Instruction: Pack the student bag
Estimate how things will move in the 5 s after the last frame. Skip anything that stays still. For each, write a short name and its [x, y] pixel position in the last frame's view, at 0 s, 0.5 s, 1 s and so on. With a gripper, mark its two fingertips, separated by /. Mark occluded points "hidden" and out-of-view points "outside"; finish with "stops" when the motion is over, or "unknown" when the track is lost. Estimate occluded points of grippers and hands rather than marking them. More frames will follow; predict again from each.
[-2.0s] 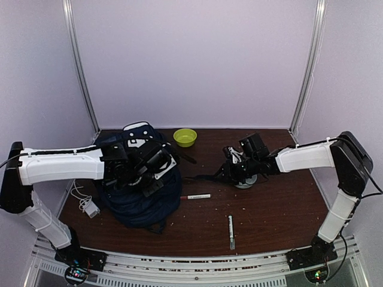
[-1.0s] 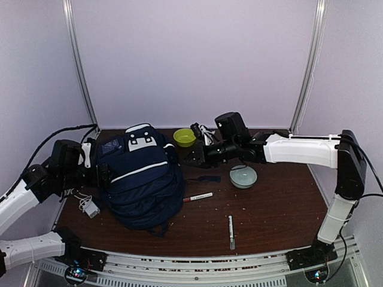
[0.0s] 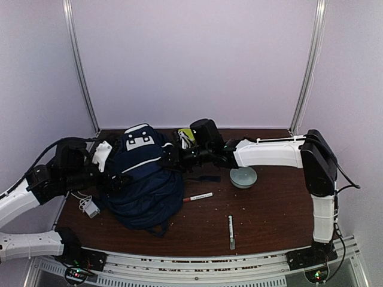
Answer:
white marker with red cap: [197, 197] [197, 197] [197, 197] [197, 197] [197, 197] [206, 201] [198, 187] [159, 177] [127, 170] hidden [123, 166]
robot's left gripper: [117, 164]/[132, 178] [115, 156]/[132, 176] [119, 164]/[120, 164] [114, 156]/[114, 157] [114, 156]/[114, 157] [115, 156]/[116, 157] [116, 155]/[117, 156] [119, 153]/[120, 154] stops
robot's right gripper: [157, 164]/[161, 167] [153, 159]/[157, 162] [161, 157]/[165, 159] [193, 187]/[200, 177] [197, 200]/[201, 189] [206, 201]/[206, 200] [208, 189]/[208, 187] [139, 175]/[139, 172] [129, 164]/[129, 162] [130, 169]/[129, 156] [141, 168]/[142, 153]

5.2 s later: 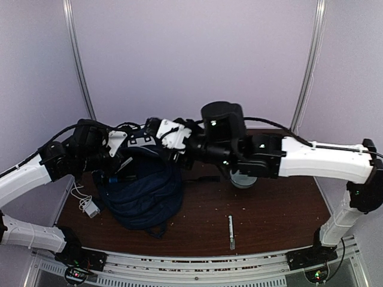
white pen with clear cap: [231, 232] [231, 232] [231, 232] [232, 233] [165, 190] [126, 174] [136, 172] hidden hidden hidden hidden
robot's left gripper: [122, 154]/[122, 155] [123, 154]/[124, 155] [123, 156]/[124, 157] [124, 157]/[125, 158] [127, 155]/[127, 156] [129, 156]/[130, 157] [131, 156]/[131, 157] [130, 154]/[137, 161] [91, 136]/[115, 138] [71, 171]/[95, 164] [75, 212]/[97, 203]
robot's right gripper: [154, 150]/[161, 131] [223, 204]/[233, 195] [226, 232]/[237, 223] [229, 231]/[230, 230] [172, 187]/[173, 185] [131, 172]/[131, 170] [140, 173]/[140, 158] [160, 168]/[165, 149] [178, 179]/[183, 162] [193, 181]/[200, 166] [198, 180]/[205, 166]

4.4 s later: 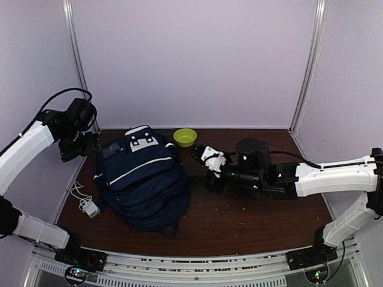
white charger with cable: [87, 203] [87, 203] [87, 204] [88, 206] [86, 209] [83, 211] [103, 178] [125, 142] [152, 129] [184, 142] [188, 143]
robot's left gripper: [73, 156]/[97, 149] [74, 210]/[96, 202] [87, 215]/[103, 207] [81, 218]/[100, 209] [78, 219]/[94, 211] [80, 216]/[89, 212] [58, 186]/[69, 181] [80, 136]/[93, 138] [157, 127]/[168, 138] [177, 128]/[187, 140] [178, 128]/[189, 139]
robot's right gripper: [189, 177]/[196, 162] [198, 179]/[205, 165] [194, 182]/[201, 168] [194, 184]/[200, 170] [194, 185]/[200, 171] [193, 187]/[199, 172] [193, 183]/[200, 170] [197, 164]/[205, 152] [217, 114]/[222, 112] [193, 131]/[198, 135] [186, 133]/[188, 136]

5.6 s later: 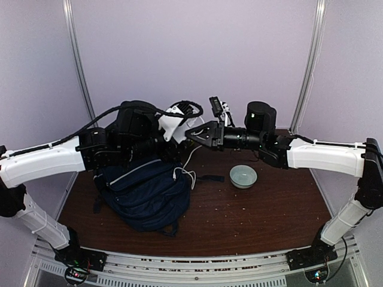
white charger with cable: [185, 143] [210, 114] [224, 90] [185, 97] [144, 115] [152, 143] [153, 163] [145, 170] [147, 170] [152, 167] [153, 166]
robot's left gripper: [174, 126]/[190, 143] [142, 147]/[160, 170] [118, 164]/[133, 182] [122, 160]/[123, 161] [126, 158]/[126, 159] [123, 156]/[124, 157] [124, 156]/[125, 157] [129, 157]/[129, 157] [132, 154]/[135, 156] [148, 140]/[159, 154] [143, 162]/[153, 174]
robot's right gripper: [186, 134]/[188, 136] [213, 120]/[215, 123] [228, 82]/[230, 84] [186, 72]/[184, 74] [141, 98]/[139, 98] [151, 138]/[152, 137] [163, 167]/[163, 166] [148, 168]/[148, 168] [156, 147]/[156, 147] stops

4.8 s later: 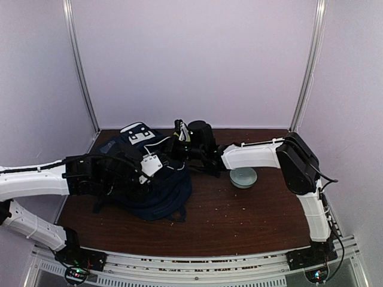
white charger with cable: [153, 167] [153, 165] [154, 164] [154, 163] [154, 162] [154, 162] [154, 162] [154, 162] [151, 164] [148, 167] [145, 169]
robot's left gripper: [147, 170]/[156, 185] [135, 151]/[146, 161] [134, 149]/[146, 158] [134, 150]/[146, 159] [134, 150]/[146, 160] [135, 151]/[147, 161] [136, 153]/[148, 165] [140, 153]/[151, 166] [121, 140]/[139, 158] [118, 154]/[134, 169] [120, 153]/[133, 164]
robot's right gripper: [158, 146]/[158, 146] [156, 145]/[158, 146] [159, 159]/[162, 161] [173, 146]/[178, 148] [174, 156]/[179, 160] [177, 157]/[178, 158] [176, 156]/[177, 156] [172, 151]/[172, 151] [153, 153]/[154, 153] [152, 148]/[153, 149] [161, 140]/[167, 142]

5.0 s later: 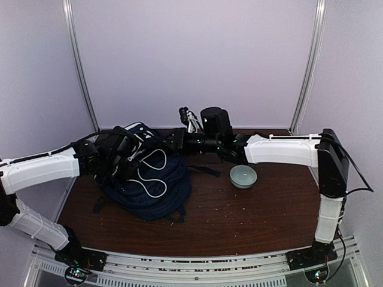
white charger with cable: [145, 169] [144, 169] [143, 169] [142, 167] [139, 163] [139, 163] [143, 164] [154, 166] [157, 163] [157, 164] [154, 166]
robot's left gripper: [121, 154]/[134, 165] [121, 152]/[134, 162] [121, 151]/[135, 161] [122, 145]/[140, 159] [120, 144]/[136, 158] [131, 153]/[133, 155] [138, 156]/[139, 157] [152, 160]/[153, 161] [152, 165]/[153, 166] [152, 165]/[153, 166] [150, 162]/[151, 163]
robot's right gripper: [160, 141]/[166, 143] [166, 169]/[172, 172] [160, 189]/[164, 190] [145, 162]/[145, 162] [153, 148]/[153, 148] [155, 143]/[155, 143] [156, 143]/[156, 143] [164, 143]/[166, 144] [176, 141]/[180, 145] [173, 152]/[176, 154] [158, 150]/[159, 152]

